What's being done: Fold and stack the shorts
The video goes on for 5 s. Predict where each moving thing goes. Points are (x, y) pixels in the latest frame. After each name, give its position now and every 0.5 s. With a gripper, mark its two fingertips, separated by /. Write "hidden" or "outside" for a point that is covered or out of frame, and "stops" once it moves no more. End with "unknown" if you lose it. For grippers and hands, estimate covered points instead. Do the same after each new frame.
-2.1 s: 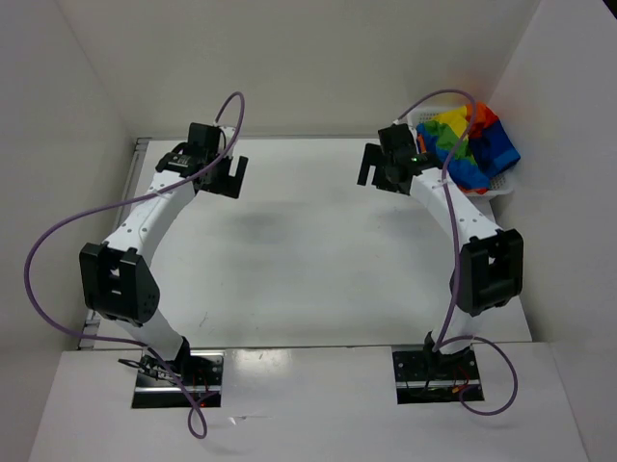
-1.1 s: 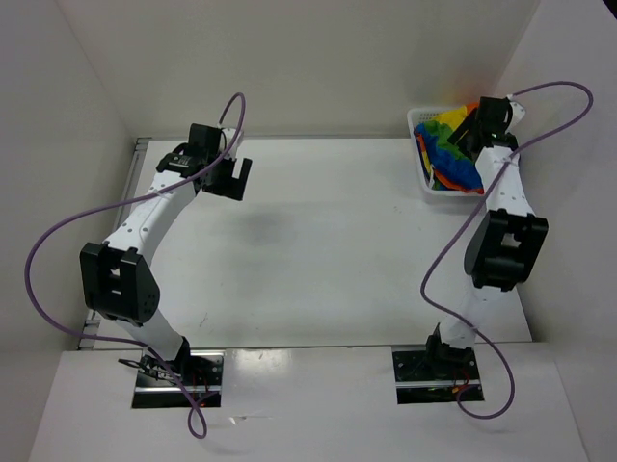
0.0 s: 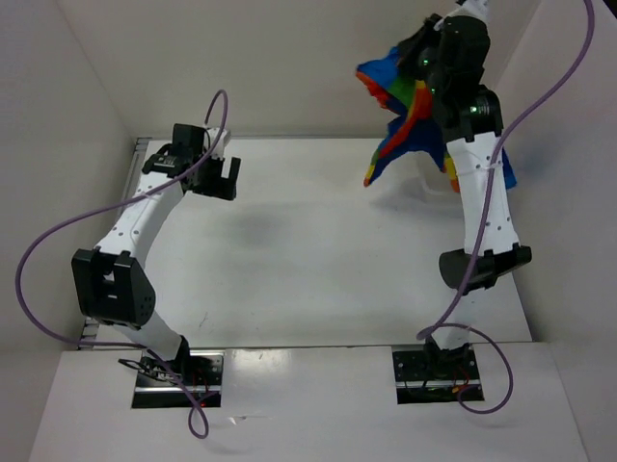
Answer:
rainbow striped shorts: (431, 117) (320, 173) (306, 253) (306, 256) (306, 256) (306, 256) (306, 251) (297, 230) (271, 176) (246, 122) (227, 135)
robot's left gripper: (204, 188)/(234, 194) (153, 169)/(185, 168) (200, 199)/(224, 201) (236, 266)/(254, 272) (241, 271)/(258, 278) (258, 263)/(261, 264) (263, 231)/(263, 231) (262, 218)/(262, 218) (181, 80)/(181, 80) (161, 48)/(161, 48) (161, 30)/(161, 30)
robot's right gripper: (401, 44)/(401, 44) (351, 94)/(351, 94) (358, 161)/(385, 169) (353, 250)/(378, 258) (357, 266)/(378, 278) (358, 274)/(379, 290) (356, 275)/(377, 291) (357, 263)/(357, 263) (343, 68)/(343, 68) (343, 78)/(343, 78) (317, 173)/(317, 173)

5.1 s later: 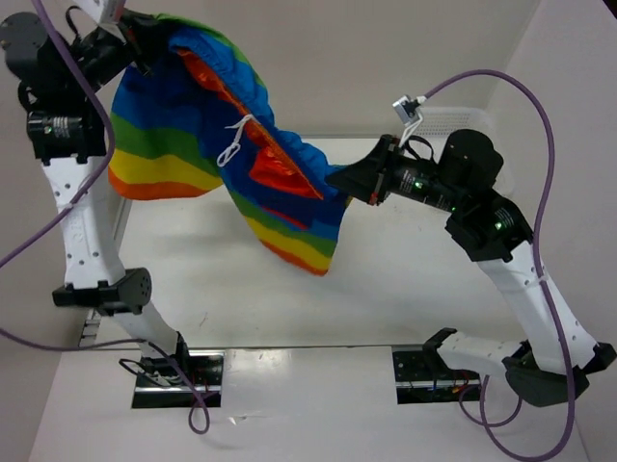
rainbow striped shorts: (224, 142) (257, 242) (262, 259) (263, 259) (264, 260) (277, 260) (297, 254) stops
robot's left gripper: (178, 21)/(178, 21) (233, 82)/(255, 93) (221, 76)/(251, 87) (232, 111)/(267, 125) (176, 173)/(213, 183) (205, 180)/(234, 186) (184, 192)/(210, 192) (190, 198)/(213, 197) (192, 171)/(213, 170) (200, 184)/(223, 185) (198, 183)/(220, 183)
robot's right gripper: (325, 177)/(325, 177) (368, 207)/(378, 216) (334, 229)/(358, 231) (341, 223)/(369, 225) (351, 226)/(352, 226) (384, 237)/(385, 237) (370, 219)/(376, 221) (353, 201)/(369, 206) (342, 177)/(359, 183) stops

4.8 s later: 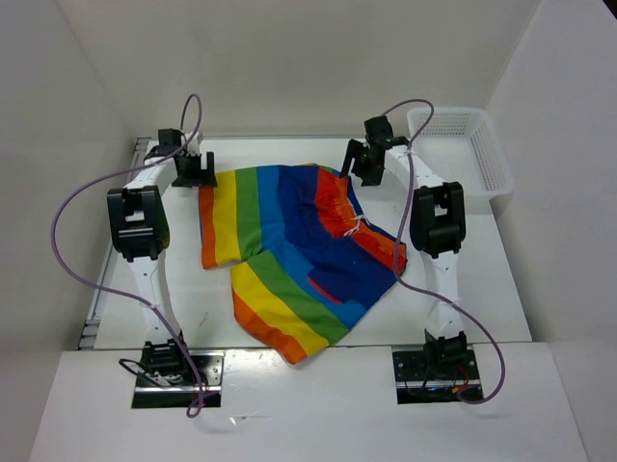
rainbow striped shorts: (297, 254) (297, 254) (291, 236) (281, 201) (288, 203) (295, 218) (305, 232) (317, 252) (315, 262) stops
robot's left gripper: (193, 186)/(217, 185) (217, 185)/(217, 185) (212, 162)/(212, 162) (204, 118)/(204, 118) (225, 140)/(225, 140) (228, 177)/(228, 177) (242, 209)/(242, 209) (246, 238)/(246, 238) (247, 278)/(253, 306) (251, 255)/(257, 263) (233, 259)/(252, 268)
robot's right gripper: (341, 178)/(361, 184) (339, 180)/(356, 184) (341, 161)/(341, 161) (340, 135)/(340, 135) (349, 128)/(349, 128) (352, 128)/(352, 128) (367, 146)/(367, 146) (388, 176)/(388, 176) (400, 188)/(423, 203) (385, 199)/(394, 206) (375, 227)/(394, 240)

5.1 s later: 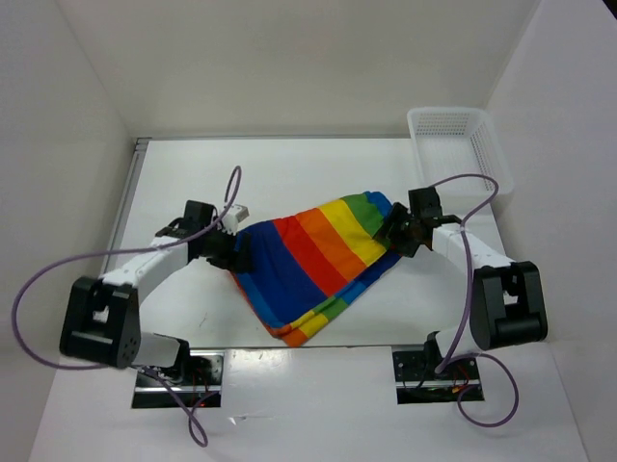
rainbow striped shorts: (313, 264) (308, 247) (304, 237) (304, 237) (306, 235) (310, 237) (313, 249) (312, 257) (312, 258) (299, 252) (276, 239)
robot's left gripper: (235, 262)/(253, 269) (246, 223)/(260, 227) (225, 216)/(246, 222) (219, 271)/(239, 275) (237, 271)/(237, 271) (239, 239)/(239, 239) (244, 283)/(244, 283) (241, 268)/(258, 274) (255, 259)/(262, 261) (258, 247)/(265, 249) (239, 205)/(250, 207)
robot's right gripper: (375, 237)/(392, 249) (353, 254)/(354, 254) (340, 235)/(359, 246) (362, 236)/(380, 249) (375, 233)/(389, 244) (386, 226)/(386, 226) (397, 245)/(397, 245) (398, 234)/(401, 237) (381, 251)/(381, 251) (374, 263)/(374, 263) (322, 235)/(343, 246)

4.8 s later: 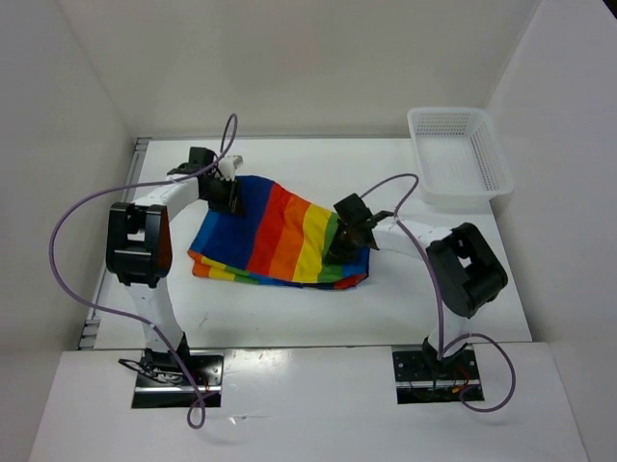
rainbow striped shorts: (276, 239) (276, 239) (276, 239) (280, 236) (288, 229) (296, 219) (303, 210) (291, 217) (285, 220) (284, 220) (280, 219)
robot's left gripper: (236, 213)/(246, 214) (269, 211)/(279, 215) (310, 219)/(318, 224) (310, 224)/(318, 229) (295, 214)/(305, 220) (258, 237)/(268, 241) (261, 248)/(270, 252) (261, 255)/(270, 259) (245, 252)/(254, 254) (249, 266)/(249, 266) (251, 265)/(251, 265)
robot's right gripper: (326, 258)/(329, 260) (369, 223)/(391, 240) (354, 259)/(373, 277) (359, 257)/(360, 258) (376, 226)/(376, 226) (383, 199)/(383, 199) (345, 184)/(346, 185) (298, 190)/(299, 190) (298, 190)/(299, 190) (290, 190)/(290, 190) (255, 211)/(261, 211)

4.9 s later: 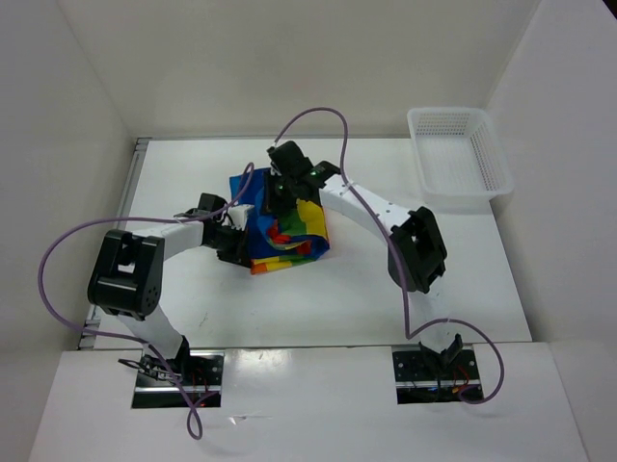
rainbow striped shorts: (281, 220) (280, 217) (280, 217) (280, 217) (280, 216) (280, 215) (277, 204) (272, 202) stops
robot's left gripper: (251, 265)/(251, 265) (231, 253)/(246, 254) (234, 211)/(254, 216) (252, 214)/(275, 223) (251, 200)/(274, 208) (267, 208)/(267, 208) (263, 168)/(263, 168) (236, 180)/(251, 181) (216, 189)/(238, 191) (230, 203)/(251, 207) (236, 201)/(241, 202)
robot's right gripper: (262, 213)/(263, 213) (242, 201)/(261, 201) (290, 195)/(308, 199) (311, 220)/(333, 227) (310, 234)/(319, 238) (314, 236)/(319, 237) (309, 232)/(329, 237) (304, 228)/(328, 235) (307, 207)/(330, 213) (308, 207)/(331, 213) (310, 212)/(334, 218)

